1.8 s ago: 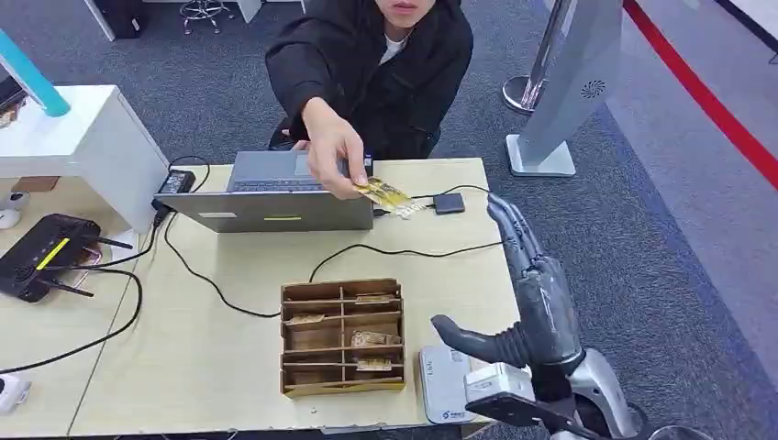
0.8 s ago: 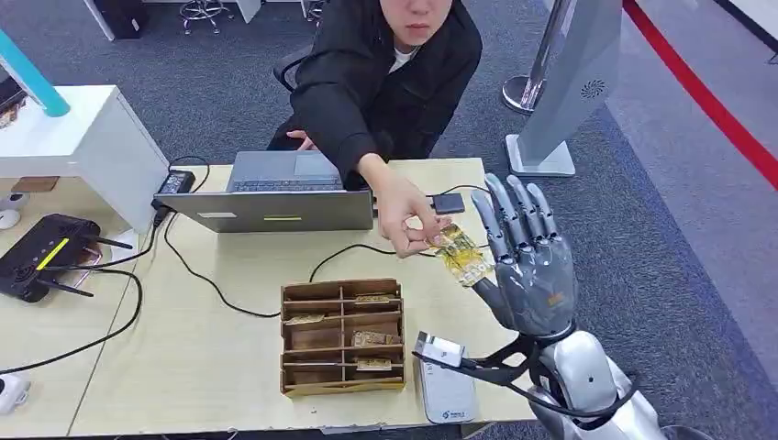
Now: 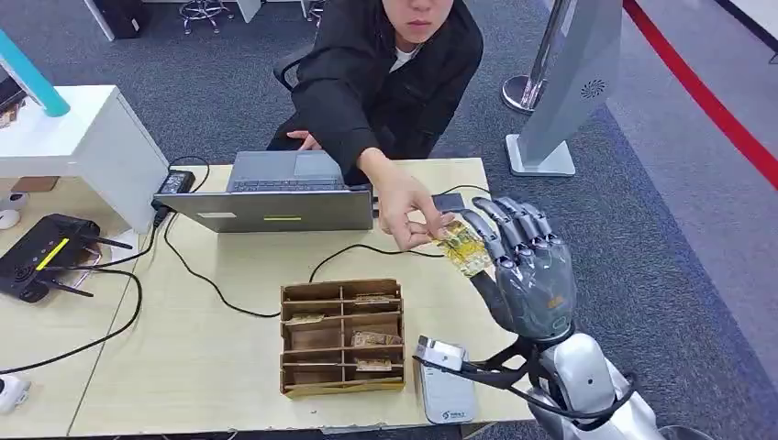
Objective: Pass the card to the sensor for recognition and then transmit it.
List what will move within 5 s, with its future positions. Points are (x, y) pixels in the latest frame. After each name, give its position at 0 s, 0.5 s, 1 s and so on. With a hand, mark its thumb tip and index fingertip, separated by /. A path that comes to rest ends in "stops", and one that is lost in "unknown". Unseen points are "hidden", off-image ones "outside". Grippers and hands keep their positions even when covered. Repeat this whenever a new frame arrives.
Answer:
yellow picture card: (464, 246) (465, 251) (465, 255) (458, 284) (448, 319) (448, 336) (452, 345) (458, 353) (461, 365) (459, 374) (462, 380)
gray robot hand: (473, 271)/(463, 213) (472, 267)/(467, 228) (472, 262)/(471, 244) (464, 288)/(470, 270) (455, 322)/(467, 298) (455, 338)/(470, 314) (460, 346)/(474, 322) (465, 353)/(479, 331) (469, 363)/(479, 343) (467, 374)/(476, 352) (468, 378)/(477, 357)
human hand on the left: (440, 232)/(432, 238) (386, 172)/(379, 178) (333, 112)/(325, 118) (304, 109)/(296, 116) (282, 120)/(272, 129) (270, 122)/(260, 132) (276, 128)/(266, 139) (287, 136)/(277, 146) stops
human hand on the right: (287, 135)/(298, 150) (286, 135)/(296, 150) (286, 136)/(293, 150) (279, 136)/(286, 148) (270, 135)/(278, 146) (264, 136)/(273, 145) (272, 142)/(281, 149) (287, 145)/(291, 151) stops

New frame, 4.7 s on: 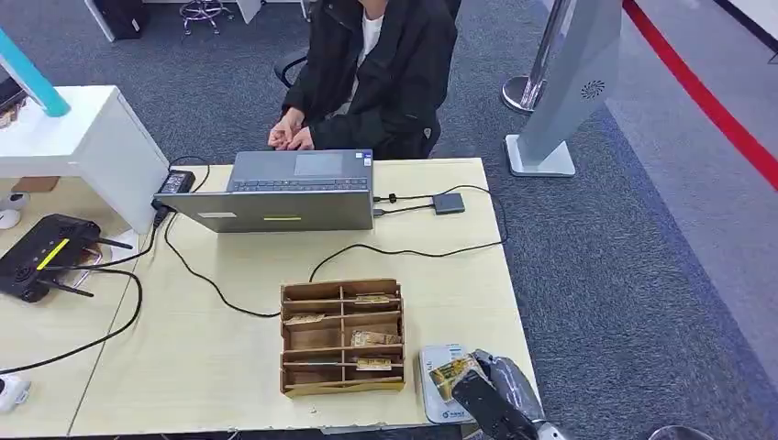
yellow picture card: (459, 377) (463, 382) (464, 382) (466, 380) (467, 379) (473, 367) (480, 355) (485, 341) (483, 314) (480, 281) (478, 256)
gray robot hand: (467, 376)/(475, 354) (469, 379)/(479, 359) (470, 379)/(481, 359) (470, 379)/(481, 359) (472, 378)/(481, 357) (477, 367)/(487, 346) (482, 356)/(494, 335) (487, 343)/(500, 322) (485, 318)/(499, 295) (482, 284)/(496, 264) (482, 261)/(495, 243)
human hand on the left: (288, 135)/(278, 146) (289, 135)/(280, 146) (289, 135)/(280, 146) (291, 135)/(282, 146) (284, 117)/(277, 122) (301, 97)/(293, 103) (318, 78)/(309, 84) (346, 70)/(339, 75) (383, 99)/(374, 104) (409, 159)/(404, 167) (441, 206)/(446, 222)

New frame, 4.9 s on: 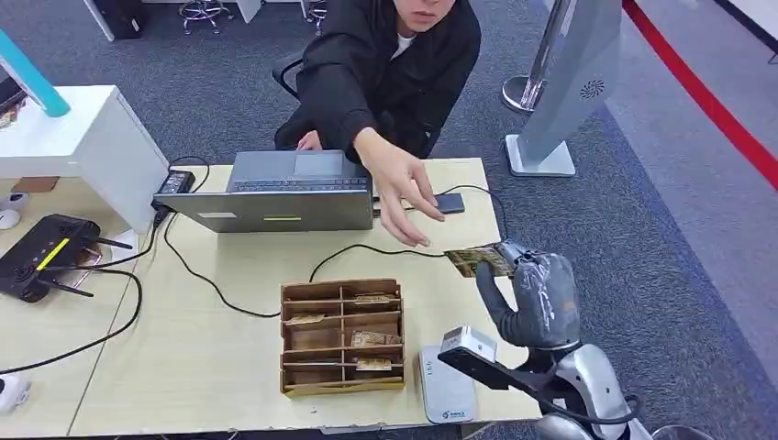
yellow picture card: (479, 260) (473, 239) (426, 182) (361, 126) (284, 70) (253, 55) (250, 75) (269, 126) hidden hidden hidden
gray robot hand: (483, 265)/(497, 247) (479, 244)/(485, 227) (456, 253)/(480, 191) (438, 268)/(476, 182) (423, 288)/(473, 190) (411, 326)/(453, 214) (395, 351)/(427, 238) (376, 347)/(398, 252) (378, 333)/(377, 259) (373, 328)/(362, 265) (371, 330)/(356, 268)
human hand on the left: (436, 204)/(442, 219) (459, 213)/(462, 233) (417, 171)/(422, 185) (357, 122)/(361, 133) (286, 69)/(285, 80) (260, 57)/(255, 64) (261, 75)/(255, 81) (282, 116)/(278, 124) (291, 128)/(284, 138) (296, 131)/(289, 142) (297, 131)/(289, 142)
human hand on the right: (298, 146)/(303, 152) (299, 146)/(304, 152) (298, 146)/(303, 152) (295, 145)/(300, 152) (289, 144)/(295, 151) (276, 128)/(277, 137) (267, 117)/(263, 126) (269, 123)/(262, 131) (279, 140)/(281, 147) (283, 145)/(289, 150) (283, 145)/(289, 150)

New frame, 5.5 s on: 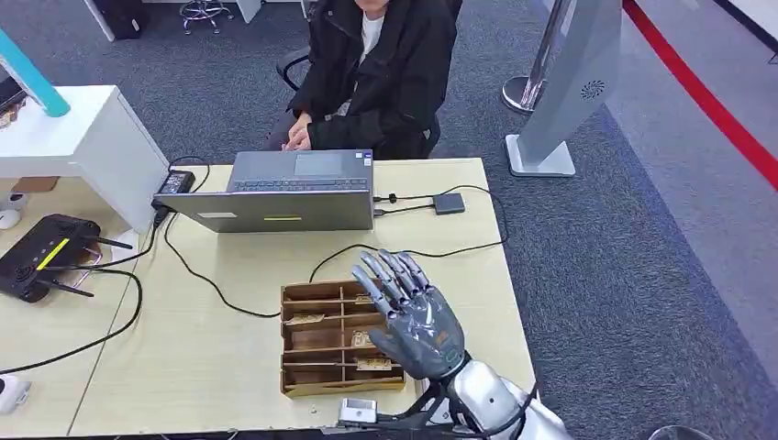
gray robot hand: (371, 334)/(355, 270) (368, 344)/(350, 267) (367, 341)/(349, 264) (371, 335)/(352, 257) (378, 327)/(357, 251) (381, 323)/(358, 250) (380, 324)/(356, 251) stops
human hand on the left: (297, 131)/(289, 142) (297, 131)/(289, 142) (281, 95)/(283, 103) (302, 35)/(300, 35) (322, 4)/(314, 0) (322, 4)/(314, 0) (322, 4)/(314, 0) (319, 4)/(311, 0) (325, 10)/(328, 14) (329, 9)/(336, 16) (331, 6)/(337, 11)
human hand on the right: (283, 146)/(289, 151) (283, 146)/(289, 151) (283, 147)/(292, 152) (283, 148)/(293, 152) (283, 148)/(293, 152) (283, 147)/(293, 152) (283, 147)/(293, 152) (277, 146)/(286, 151) (268, 143)/(274, 150) stops

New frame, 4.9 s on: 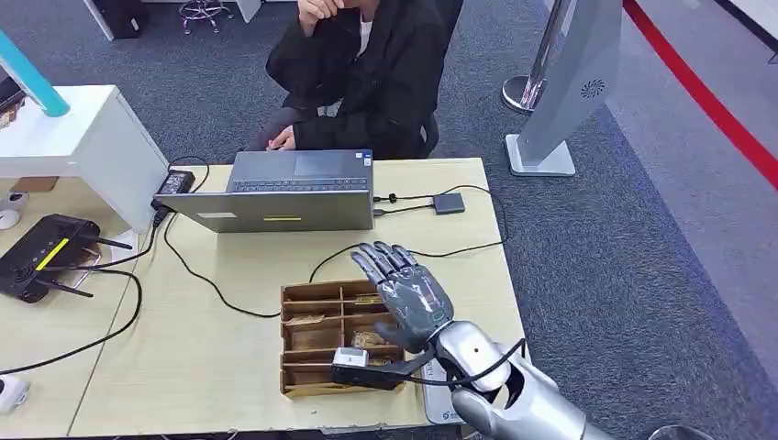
yellow picture card: (374, 300) (374, 300) (374, 300) (374, 300) (374, 300) (374, 300) (374, 300) (375, 302) (372, 302) (368, 270) (378, 222)
gray robot hand: (377, 327)/(354, 255) (378, 327)/(355, 258) (378, 326)/(356, 265) (377, 325)/(357, 273) (377, 323)/(359, 278) (377, 322)/(360, 278) (376, 319)/(363, 283) (375, 312)/(369, 292) (374, 306)/(370, 293) (384, 277)/(381, 264) (408, 235)/(406, 220)
human hand on the left: (331, 6)/(337, 12) (316, 5)/(325, 6) (327, 12)/(335, 15) (303, 70)/(302, 74) (266, 127)/(255, 131) (265, 131)/(256, 140) (269, 126)/(265, 139) (271, 123)/(267, 137) (271, 122)/(266, 136) (270, 122)/(265, 135) (271, 103)/(269, 114)
human hand on the right: (269, 143)/(275, 151) (269, 143)/(276, 151) (271, 143)/(276, 151) (272, 144)/(277, 151) (271, 144)/(276, 150) (274, 140)/(272, 148) (281, 132)/(269, 143) stops

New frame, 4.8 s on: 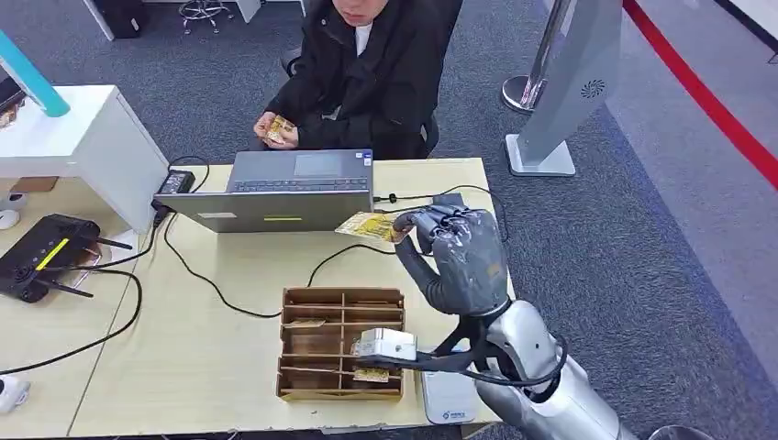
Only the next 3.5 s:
yellow picture card: (280, 129) (282, 138) (287, 143) (294, 145) (295, 144) (290, 133) hidden hidden
yellow picture card: (371, 227) (390, 213) (398, 184) (399, 145) (350, 111) (302, 113) hidden hidden
gray robot hand: (400, 238)/(397, 224) (421, 230)/(418, 214) (426, 200)/(424, 183) (422, 155)/(420, 138) (395, 170)/(398, 101) (372, 192)/(392, 92) (391, 219)/(422, 106) (439, 259)/(470, 131)
human hand on the left: (269, 123)/(264, 135) (276, 73)/(278, 84) (316, 70)/(326, 85) (380, 99)/(397, 122) (351, 99)/(357, 113) (301, 109)/(296, 118) (278, 117)/(262, 120) (310, 133)/(292, 141)

